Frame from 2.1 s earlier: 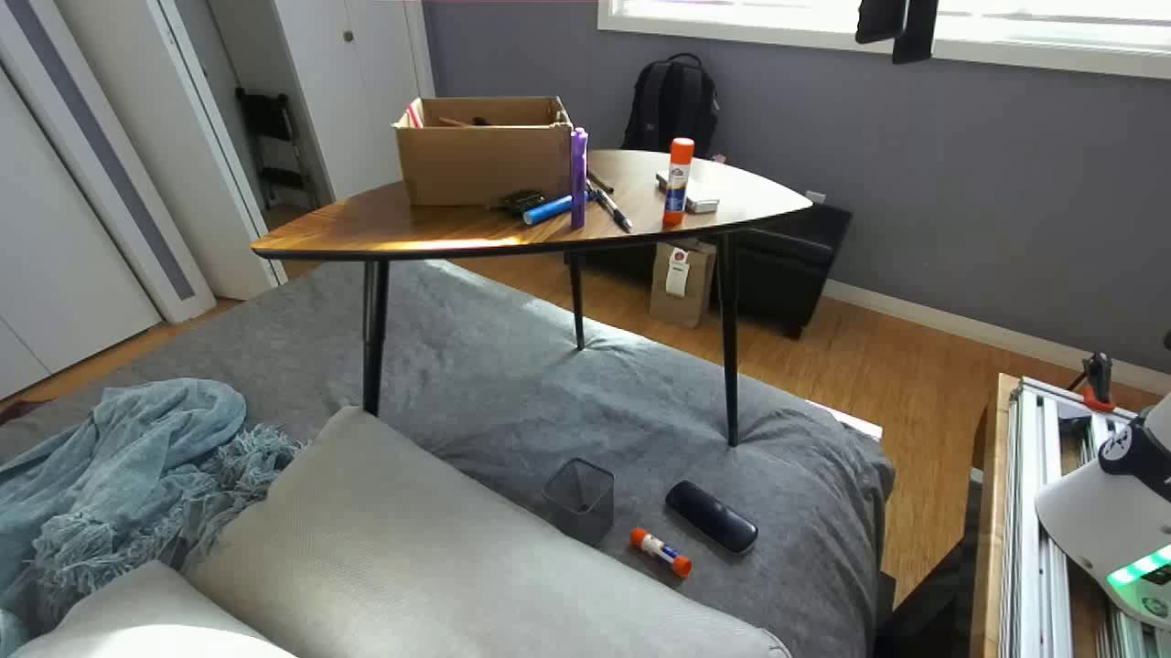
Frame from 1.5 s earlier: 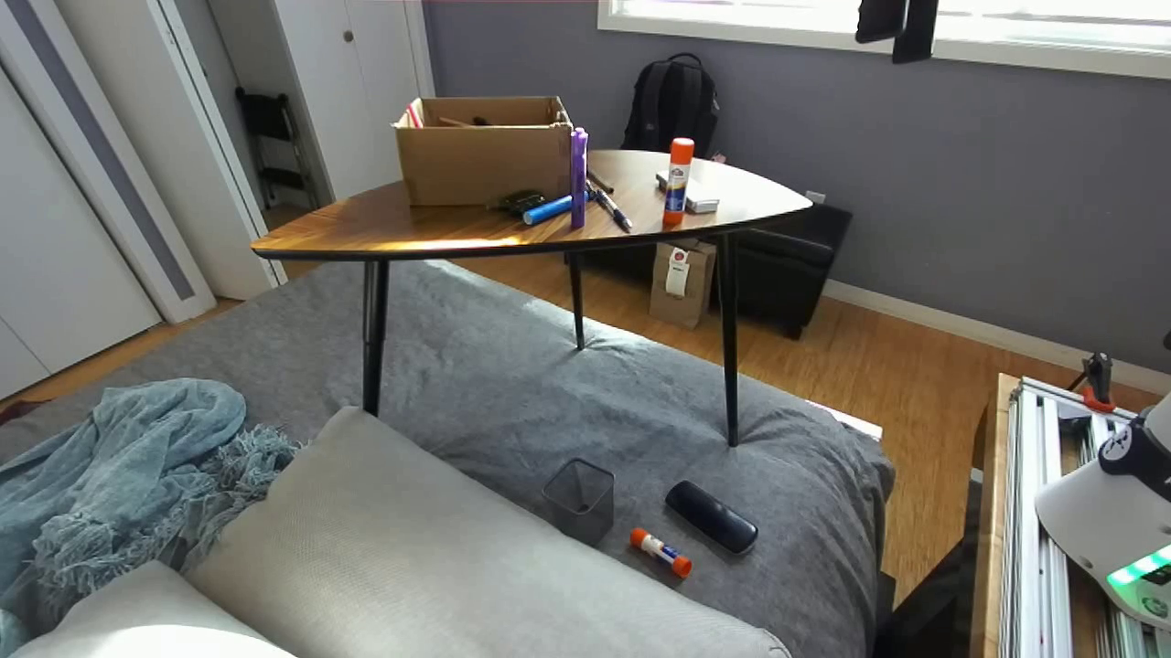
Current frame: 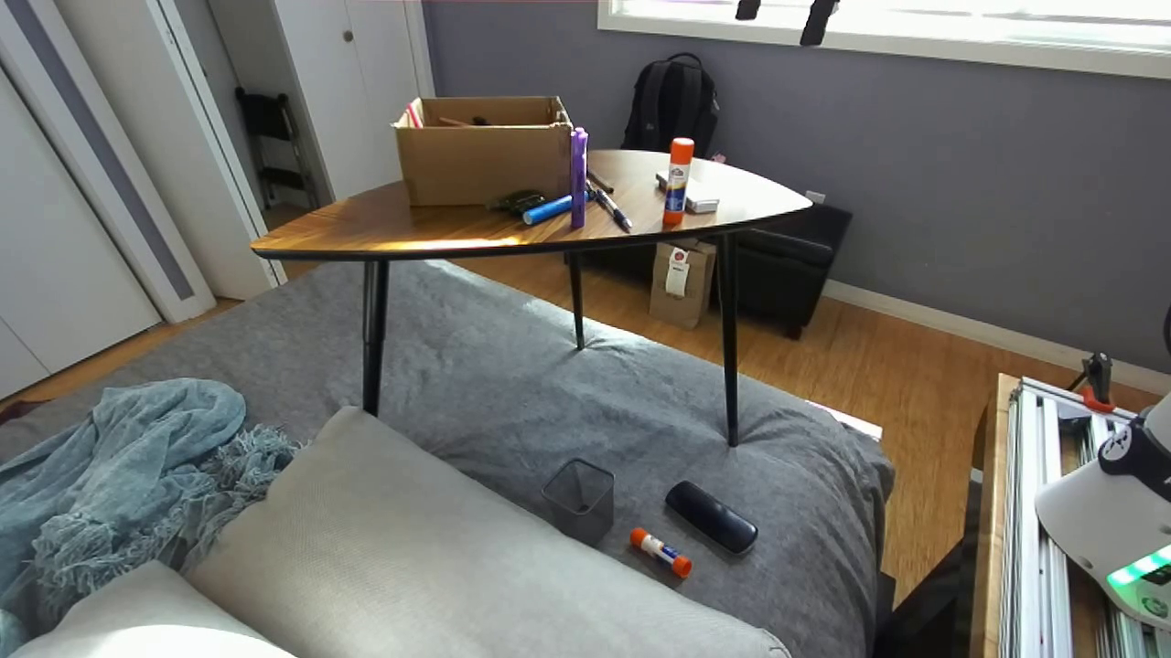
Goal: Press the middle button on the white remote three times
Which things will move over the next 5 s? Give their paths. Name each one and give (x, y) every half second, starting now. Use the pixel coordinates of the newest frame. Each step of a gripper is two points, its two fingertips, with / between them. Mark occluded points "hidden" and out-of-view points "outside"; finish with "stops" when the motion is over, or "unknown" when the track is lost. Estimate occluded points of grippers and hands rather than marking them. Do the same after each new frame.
gripper: (808, 47)/(749, 25) (797, 53)/(737, 44) (787, 60)/(727, 57) (761, 107)/(721, 109) (734, 152)/(725, 153) (721, 175)/(721, 175) (714, 185)/(714, 186) (709, 187)/(708, 187) stops

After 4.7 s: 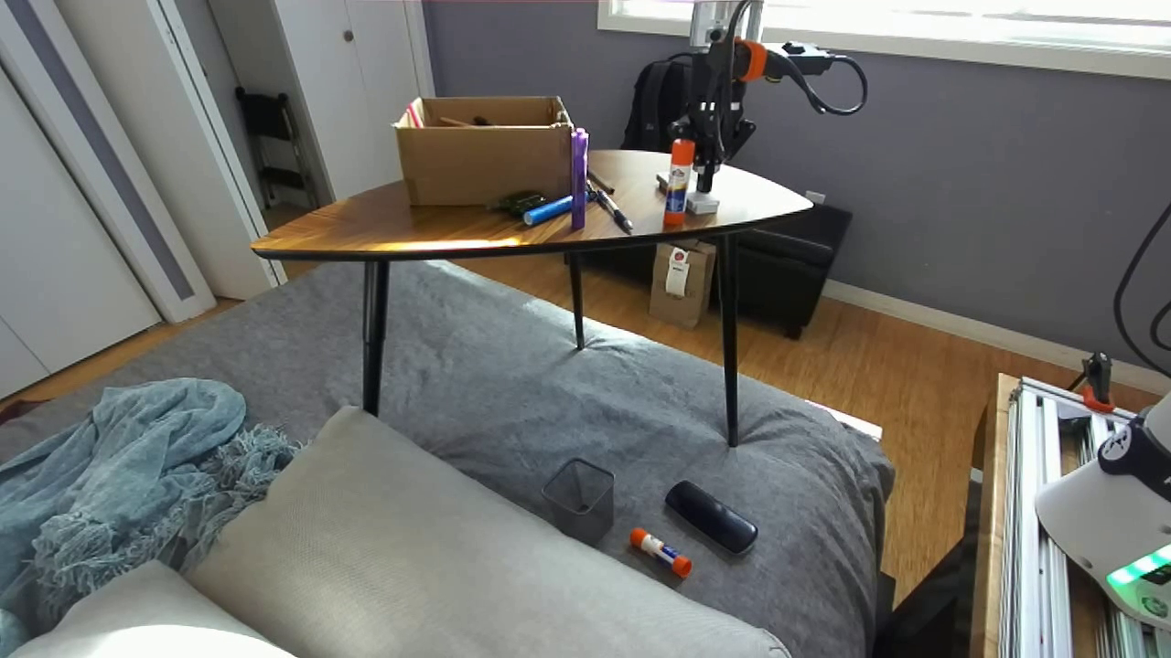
gripper: (704, 192)/(704, 192) (703, 185)/(703, 185) (715, 169)/(715, 169) (716, 176)/(715, 176) (709, 189)/(708, 189) (704, 191)/(703, 191) (703, 188)/(702, 188) (697, 150)/(696, 150) (690, 162)/(689, 162) (690, 178)/(690, 178) (694, 185)/(694, 185)

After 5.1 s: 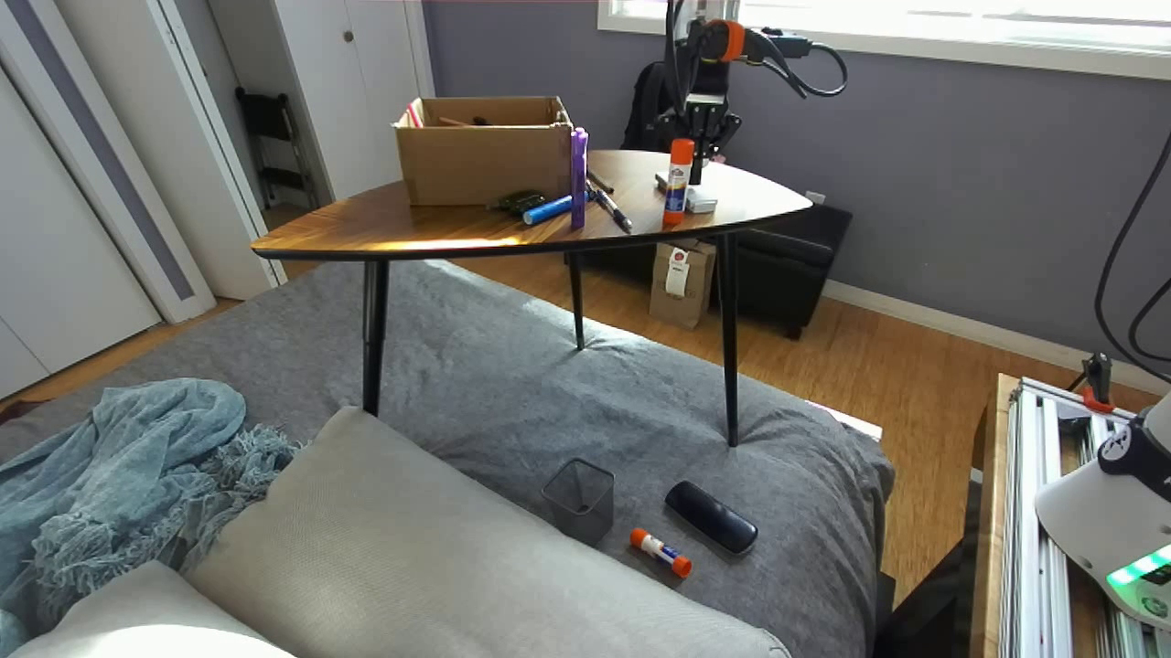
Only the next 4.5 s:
gripper: (694, 187)/(694, 187) (695, 189)/(695, 189) (695, 190)/(695, 190) (695, 187)/(694, 187) (700, 147)/(700, 147) (730, 121)/(729, 121) (768, 105)/(766, 105) (822, 55)/(790, 55) (854, 28)/(797, 24) (853, 29)/(797, 25)

